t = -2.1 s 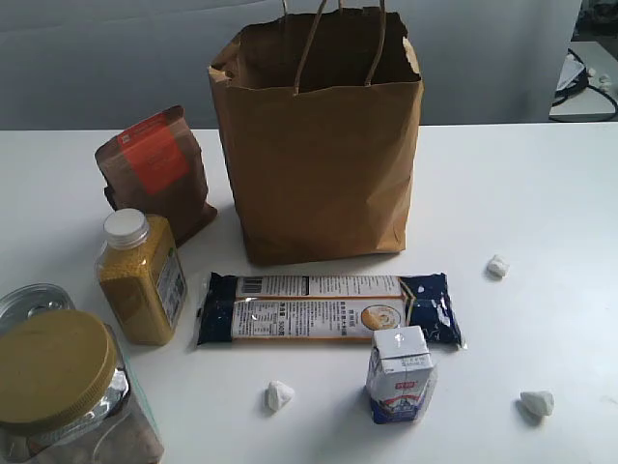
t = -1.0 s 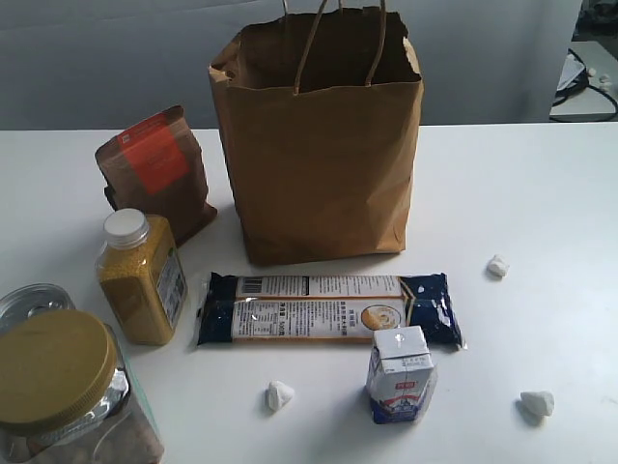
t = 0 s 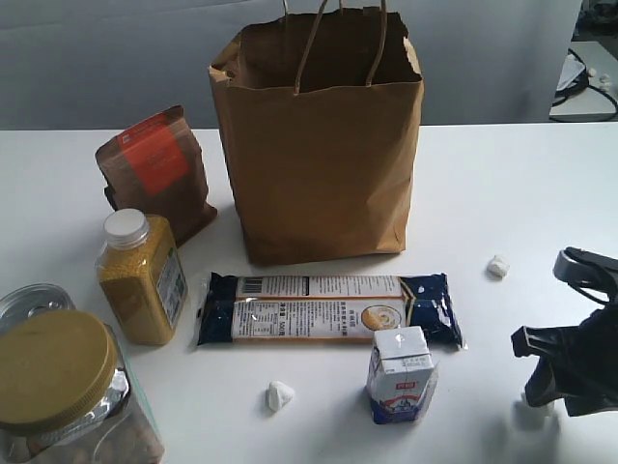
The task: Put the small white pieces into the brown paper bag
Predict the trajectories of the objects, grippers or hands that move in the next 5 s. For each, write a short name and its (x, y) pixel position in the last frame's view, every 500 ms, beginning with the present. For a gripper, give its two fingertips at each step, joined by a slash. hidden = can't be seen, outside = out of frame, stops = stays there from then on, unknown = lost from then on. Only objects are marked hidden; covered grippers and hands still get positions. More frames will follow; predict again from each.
small white piece: (537, 403) (537, 403) (495, 329) hidden hidden hidden hidden hidden hidden hidden hidden
brown paper bag with handles: (318, 137) (318, 137) (318, 137) (318, 137) (317, 137) (321, 138) (336, 143) (330, 143) stops
robot's right gripper: (531, 399)/(571, 408) (547, 417)/(550, 418) (507, 335)/(509, 336) (578, 2)/(579, 4) outside outside outside outside (544, 66)/(544, 66) (574, 145)/(574, 145) outside

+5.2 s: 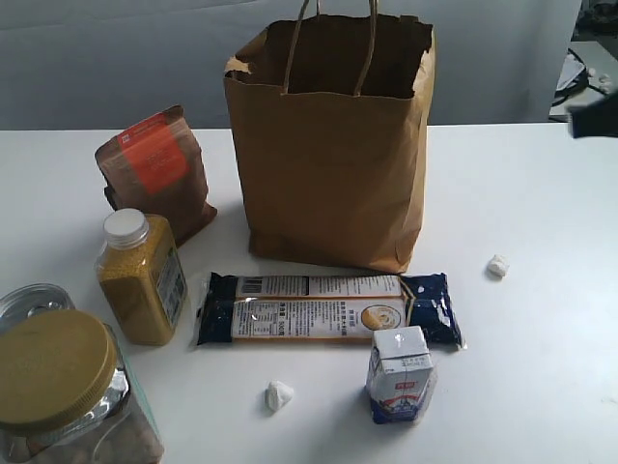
small white piece: (498, 266) (498, 266) (498, 266) (498, 266) (498, 266) (498, 266) (504, 129) (509, 28) hidden hidden hidden
robot's right gripper: outside (367, 98)/(367, 98) (552, 266)/(576, 263) (506, 241)/(543, 243) (484, 255)/(516, 256) (495, 268)/(504, 268) (504, 234)/(509, 233) outside outside outside (537, 59)/(537, 59)

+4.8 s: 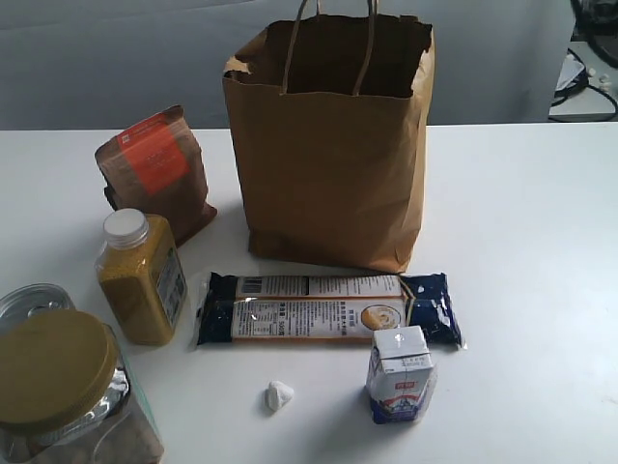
small white piece: (279, 395) hidden hidden hidden hidden hidden (293, 347) hidden hidden hidden hidden
robot's right gripper: outside (478, 251)/(478, 251) (318, 389)/(353, 364) (255, 394)/(295, 369) (263, 411)/(298, 387) (277, 400)/(282, 397) (294, 364)/(298, 363) (481, 29)/(484, 31) (368, 12)/(371, 13) (357, 29)/(396, 31) outside

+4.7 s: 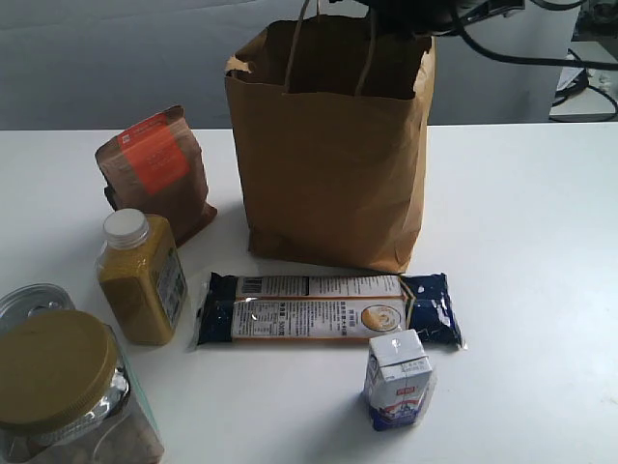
robot's right gripper: (366, 27)/(396, 29) (489, 30)/(489, 30) outside outside outside outside outside outside outside stops

